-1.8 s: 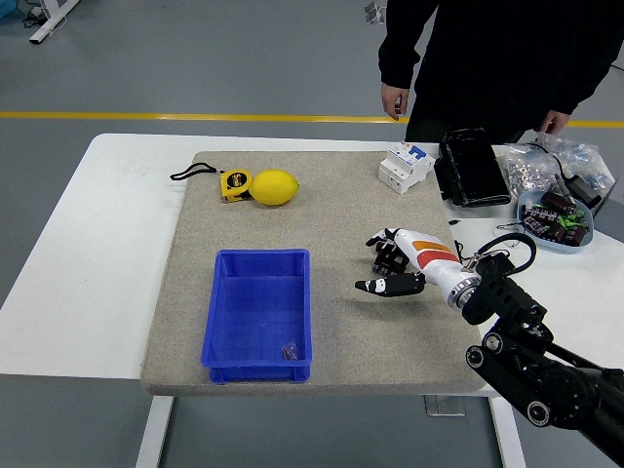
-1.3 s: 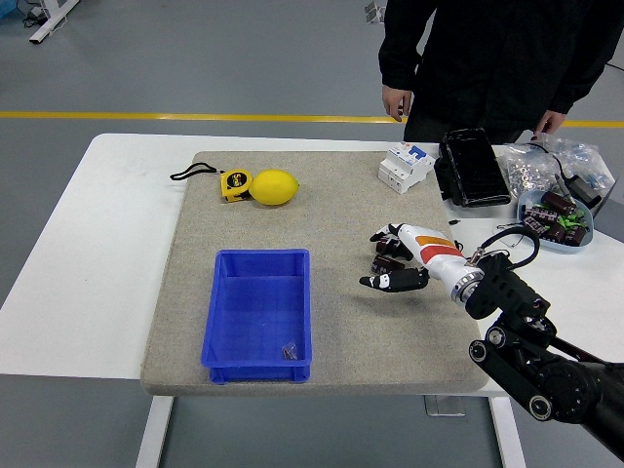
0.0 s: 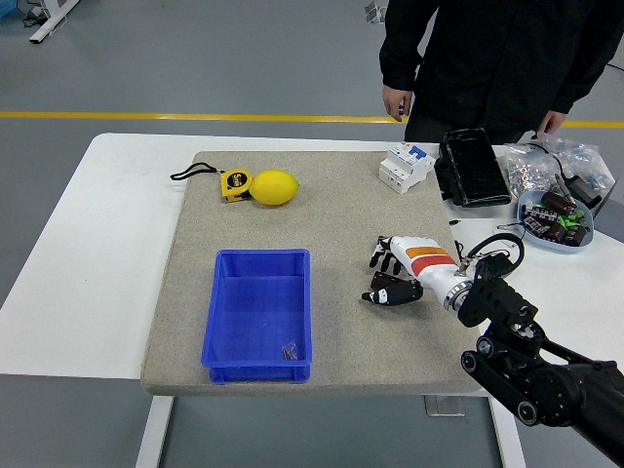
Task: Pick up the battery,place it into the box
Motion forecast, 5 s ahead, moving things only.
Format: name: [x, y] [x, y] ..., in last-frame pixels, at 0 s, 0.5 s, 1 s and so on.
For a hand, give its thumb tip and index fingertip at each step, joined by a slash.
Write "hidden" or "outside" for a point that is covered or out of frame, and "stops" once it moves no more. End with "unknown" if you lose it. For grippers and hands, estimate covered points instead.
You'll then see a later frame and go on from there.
dark brown cylindrical battery: [389, 284] [404, 296] [413, 297] stops
five-fingered robot hand: [363, 296]/[371, 265] [372, 299]/[389, 285] [376, 299]/[396, 289] [378, 299]/[397, 292] [379, 299]/[399, 291] [381, 295]/[398, 281] [384, 290]/[397, 264] [396, 297]/[399, 248] [424, 311]/[392, 253] [432, 318]/[390, 269] [432, 320]/[394, 275]
human hand on the left: [406, 115]/[400, 121] [397, 117]/[394, 122] [409, 121]/[406, 127] [405, 128]/[399, 134] [396, 140]/[387, 145] [390, 144]/[383, 150] [390, 143]/[383, 150] [391, 143]/[383, 150] [389, 142]/[381, 150] [389, 141]/[379, 149] [406, 131]/[396, 138]
human hand on the right: [539, 133]/[545, 137] [540, 133]/[546, 139] [545, 134]/[551, 139] [547, 133]/[555, 138] [557, 130]/[564, 137] [552, 132]/[557, 138] [526, 138]/[534, 142] [528, 139]/[536, 143] [523, 139]/[532, 143] [532, 136]/[540, 140] [558, 133]/[564, 138]

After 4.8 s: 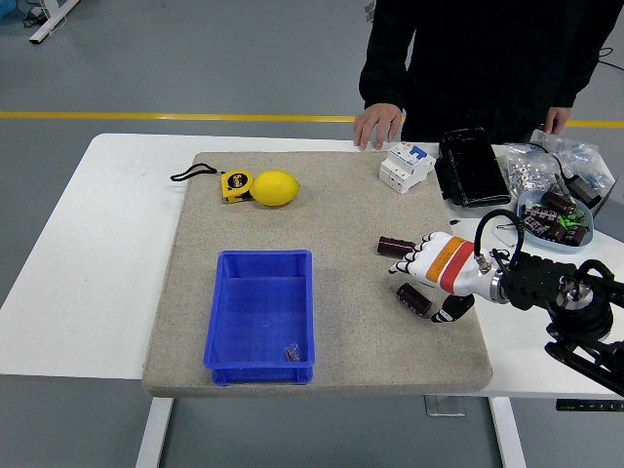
dark brown cylindrical battery: [413, 299] [414, 299] [415, 299] [395, 288] [316, 276] [274, 325] [249, 340] [238, 330] stops
five-fingered robot hand: [433, 319]/[390, 272] [432, 321]/[399, 280] [428, 314]/[405, 282] [407, 303]/[386, 270] [332, 286]/[308, 246] [309, 298]/[266, 236] [342, 263]/[308, 197] [371, 267]/[370, 226] [374, 260]/[380, 229] [379, 260]/[387, 232] [380, 265]/[390, 243]
human hand on the left: [391, 139]/[378, 148] [429, 118]/[422, 124] [460, 113]/[454, 120] [459, 112]/[453, 118] [445, 115]/[440, 121] [395, 126]/[390, 131] [344, 126]/[341, 131] [375, 137]/[371, 140] [374, 138]/[369, 142] stops
human hand on the right: [547, 132]/[554, 137] [575, 135]/[580, 139] [592, 137]/[595, 144] [598, 140]/[601, 149] [596, 151]/[599, 159] [557, 138]/[563, 145] [529, 138]/[537, 142] [529, 139]/[538, 144] [535, 140]/[542, 145] [530, 140]/[538, 144] [529, 139]/[537, 144]

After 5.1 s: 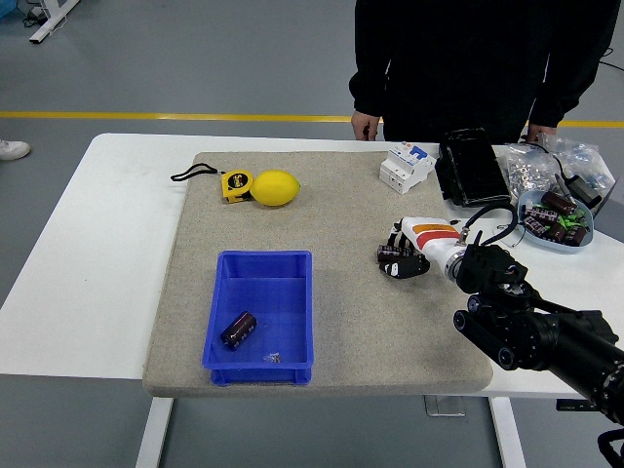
dark brown cylindrical battery: [238, 330] [238, 330] [238, 330] [238, 330] [238, 330] [245, 329] [275, 330] [277, 339] stops
dark brown cylindrical battery: [396, 254] [397, 256] [393, 250] [361, 238] [284, 250] [243, 305] [242, 325] stops
black office chair: hidden hidden hidden hidden hidden hidden hidden hidden hidden [174, 2] [189, 4]
five-fingered robot hand: [380, 266]/[390, 246] [380, 266]/[391, 247] [377, 260]/[386, 240] [345, 249]/[353, 227] [269, 266]/[271, 239] [240, 310]/[230, 272] [264, 269]/[245, 191] [354, 184]/[361, 123] [458, 171]/[437, 149] [482, 165]/[449, 167] [501, 171]/[468, 178]
human hand on the left: [371, 139]/[365, 143] [372, 138]/[369, 142] [374, 136]/[371, 141] [380, 132]/[377, 137] [408, 112]/[403, 117] [435, 81]/[430, 85] outside outside outside [330, 95]/[331, 99] [286, 96]/[292, 101]
human hand on the right: [529, 139]/[537, 144] [531, 139]/[539, 144] [533, 138]/[540, 143] [537, 137]/[544, 142] [554, 135]/[559, 142] [556, 132]/[562, 140] [510, 113]/[516, 125] [480, 96]/[487, 109] [493, 115]/[499, 123] [491, 126]/[495, 133] [473, 126]/[477, 132]

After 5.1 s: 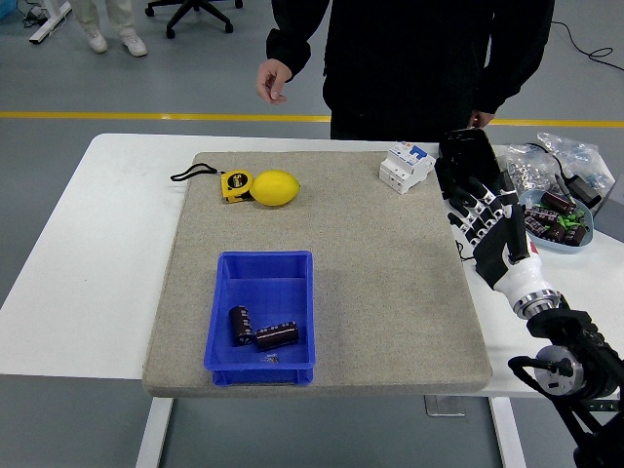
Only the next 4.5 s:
dark brown cylindrical battery: [276, 335] [277, 335] [277, 337] [276, 332] [277, 322] [324, 289] [400, 265] [410, 283] stops
dark brown cylindrical battery: [241, 326] [241, 326] [241, 326] [241, 326] [242, 321] [293, 297] [369, 266] [375, 252] [381, 241] [381, 241]
black office chair: [193, 5] [212, 14] [227, 23] [233, 34] [231, 45] [221, 55] [207, 62] [196, 65] [189, 67] [187, 68]
five-fingered robot hand: [504, 173]/[472, 179] [508, 179]/[475, 185] [510, 185]/[477, 191] [513, 188]/[481, 195] [514, 189]/[483, 197] [513, 193]/[482, 201] [512, 199]/[481, 208] [511, 199]/[480, 208] [510, 202]/[483, 210] [507, 206]/[486, 214]
human hand on the left: [275, 97]/[282, 101] [259, 10]/[265, 24] [311, 98]/[302, 110] [309, 237]/[289, 257] [299, 308]/[278, 336] [340, 284]/[323, 309] [401, 263]/[387, 286] [397, 220]/[382, 237] [351, 111]/[336, 110] [279, 43]/[269, 35]
human hand on the right: [469, 126]/[473, 132] [487, 134]/[489, 141] [497, 125]/[496, 132] outside outside outside outside outside [512, 110]/[509, 117] [495, 116]/[492, 124]

